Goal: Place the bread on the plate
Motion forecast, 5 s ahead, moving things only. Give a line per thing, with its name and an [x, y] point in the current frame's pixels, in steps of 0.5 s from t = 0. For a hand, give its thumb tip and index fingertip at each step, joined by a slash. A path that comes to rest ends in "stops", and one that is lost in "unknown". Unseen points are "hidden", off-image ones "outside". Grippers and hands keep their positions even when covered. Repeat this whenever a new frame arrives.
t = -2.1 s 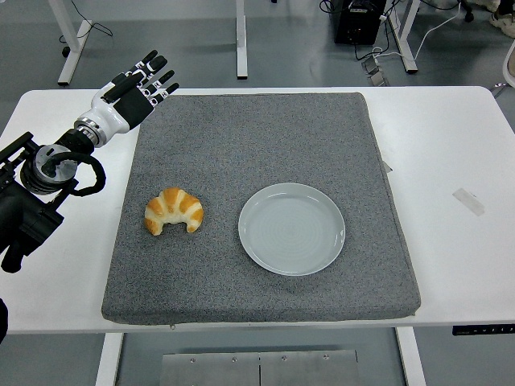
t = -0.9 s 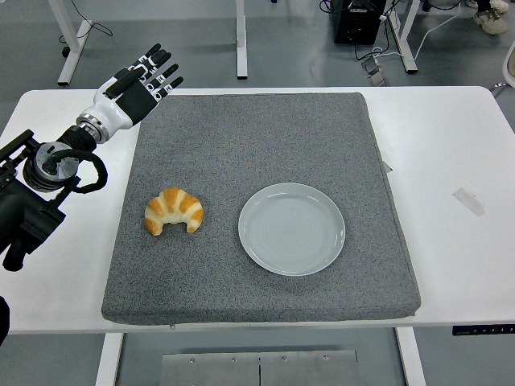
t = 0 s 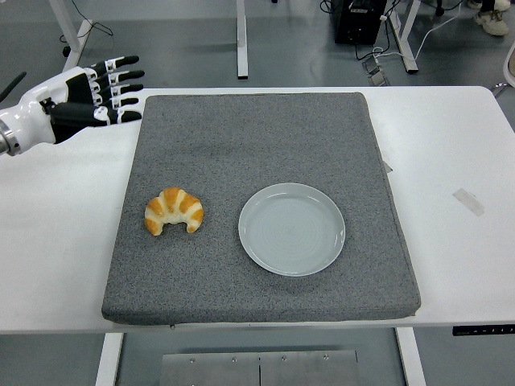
croissant bread: [174, 209] [174, 209] [174, 209] [175, 209] [179, 208] [180, 208] [181, 209] [182, 209] [178, 204] [173, 181] [174, 120]
black and white robot hand: [141, 116]/[138, 59] [129, 185]/[148, 116] [137, 201]/[159, 149] [147, 232]/[170, 174] [169, 227]/[190, 168] [182, 229]/[203, 171] [184, 226]/[203, 171] [187, 222]/[204, 173] [182, 214]/[198, 176] [178, 188]/[193, 164] [180, 129]/[197, 102]

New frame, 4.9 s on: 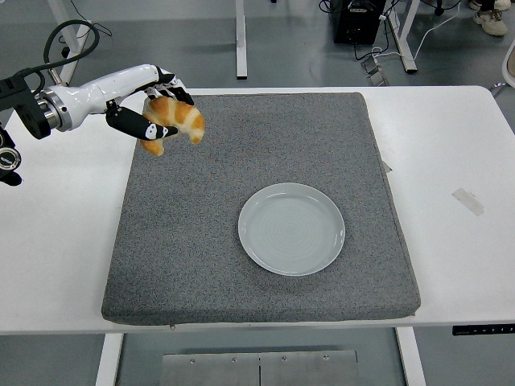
croissant bread: [171, 122] [187, 112] [222, 133] [271, 161] [296, 188] [301, 204] [296, 220] [293, 225] [294, 221] stops
black and white robot hand: [178, 130]/[194, 104] [193, 121]/[211, 94] [226, 142]/[246, 116] [276, 172]/[298, 150] [302, 198]/[326, 180] [306, 214]/[329, 196] [302, 229]/[324, 212] [298, 234]/[319, 217] [294, 235]/[329, 198] [290, 213]/[331, 163] [281, 175]/[307, 113]

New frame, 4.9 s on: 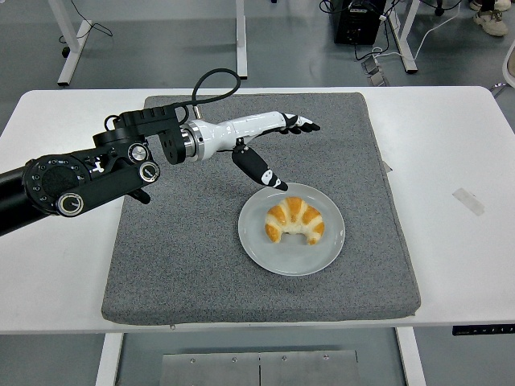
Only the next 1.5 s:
black and white robot hand: [287, 189]/[320, 128] [258, 124]/[259, 59] [209, 78]/[190, 31] [170, 57]/[146, 28]

